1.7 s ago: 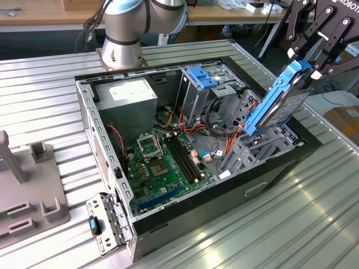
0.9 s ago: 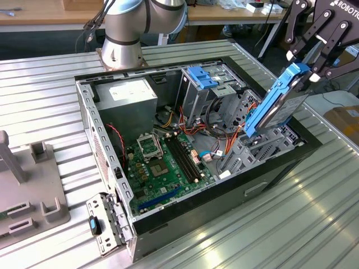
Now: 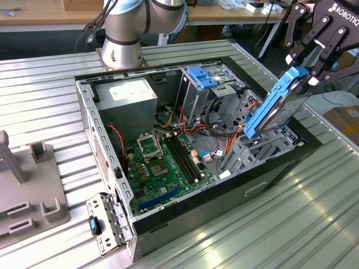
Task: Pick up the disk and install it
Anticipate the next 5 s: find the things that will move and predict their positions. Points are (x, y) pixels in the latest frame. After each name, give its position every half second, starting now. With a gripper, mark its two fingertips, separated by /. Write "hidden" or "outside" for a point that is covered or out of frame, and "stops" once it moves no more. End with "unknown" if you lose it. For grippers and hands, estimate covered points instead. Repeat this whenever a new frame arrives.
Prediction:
hard drive in blue caddy: (291, 98) (291, 99) (291, 100) (291, 100) (292, 100) (292, 100) (292, 100) (292, 101) (290, 103) (289, 105) (288, 106)
gripper: (287, 78)/(299, 90) (288, 80)/(299, 91) (288, 81)/(299, 92) (287, 81)/(299, 92) (288, 81)/(299, 92) (288, 81)/(299, 92) (288, 81)/(300, 92) (288, 82)/(299, 93) (287, 84)/(298, 94) (285, 87)/(296, 98) (282, 89)/(293, 100)

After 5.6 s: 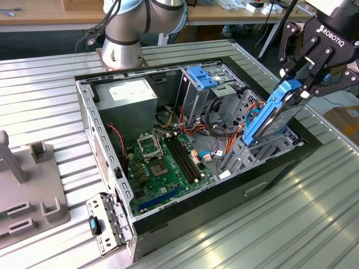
hard drive in blue caddy: (286, 107) (285, 107) (284, 108) (283, 110) (281, 112) (280, 115) (278, 117) (276, 119) (274, 122) (273, 124) (272, 125)
gripper: (282, 89)/(293, 100) (281, 89)/(292, 100) (280, 91)/(290, 102) (279, 92)/(289, 103) (279, 92)/(290, 103) (278, 94)/(288, 105) (275, 98)/(285, 109) (272, 103)/(282, 114) (269, 107)/(279, 118) (269, 107)/(278, 118) (267, 110)/(277, 120)

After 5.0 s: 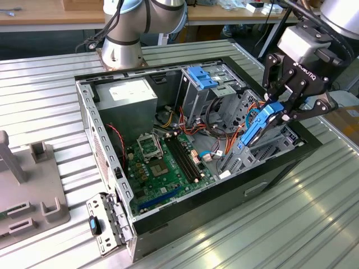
hard drive in blue caddy: (272, 125) (268, 129) (267, 130) (265, 132) (263, 136) (262, 136) (262, 136) (262, 136) (262, 136) (262, 137) (260, 139)
gripper: (267, 110)/(277, 120) (263, 116)/(272, 126) (263, 117)/(272, 127) (261, 119)/(269, 130) (258, 124)/(266, 134) stops

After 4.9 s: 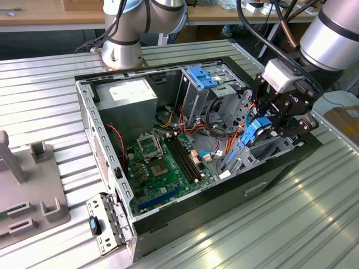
hard drive in blue caddy: (261, 137) (252, 148) stops
gripper: (257, 124)/(267, 136) (256, 124)/(267, 136) (256, 124)/(267, 136) (257, 123)/(267, 136) (258, 121)/(269, 134) (259, 119)/(270, 132) (259, 119)/(270, 132) (264, 118)/(274, 130) (269, 116)/(280, 128) (271, 115)/(282, 127) (274, 114)/(285, 126)

